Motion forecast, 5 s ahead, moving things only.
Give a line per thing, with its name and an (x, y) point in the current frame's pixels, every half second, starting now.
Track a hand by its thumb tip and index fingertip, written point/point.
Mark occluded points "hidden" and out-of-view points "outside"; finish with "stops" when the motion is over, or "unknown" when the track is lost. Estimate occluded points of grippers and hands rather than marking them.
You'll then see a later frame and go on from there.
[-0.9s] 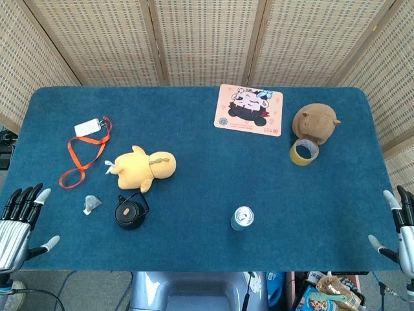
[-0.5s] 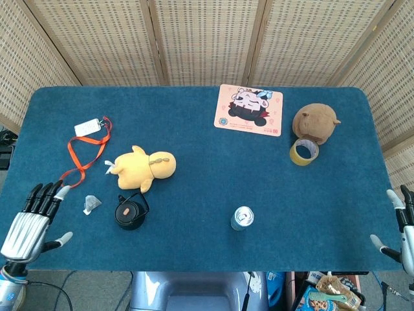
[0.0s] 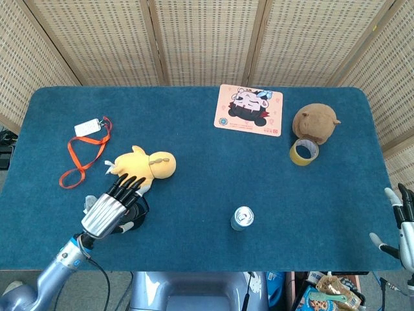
black teapot: (131, 213) (131, 213) (123, 210) (117, 206) (115, 201) stops
black teapot lid with brown knob: (127, 213) hidden hidden hidden (111, 202) stops
left robot hand: (133, 224)/(149, 187) (153, 216)/(173, 183) (142, 205)/(158, 171) (128, 197)/(142, 161) (121, 189)/(134, 152) (126, 187)/(140, 147) (119, 207)/(125, 191) (108, 203)/(112, 194) (102, 197)/(106, 189) (103, 198)/(107, 191) (109, 200)/(112, 195)
right robot hand: (371, 234)/(386, 189) (370, 234)/(384, 189) (370, 234)/(383, 189) (368, 235)/(381, 190) stops

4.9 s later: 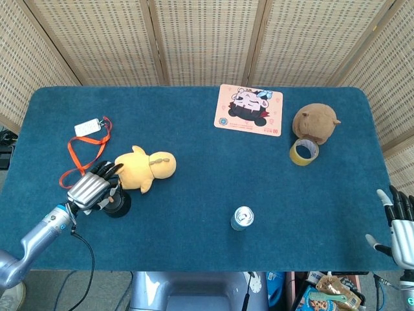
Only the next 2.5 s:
black teapot lid with brown knob: (112, 200) (114, 199) (114, 198) (110, 193) (85, 206) (82, 217)
left robot hand: (108, 200)/(111, 194) (111, 201)/(115, 196) (111, 200)/(114, 194) (107, 195)/(110, 189) (82, 208)/(84, 202) (79, 219)/(82, 213)

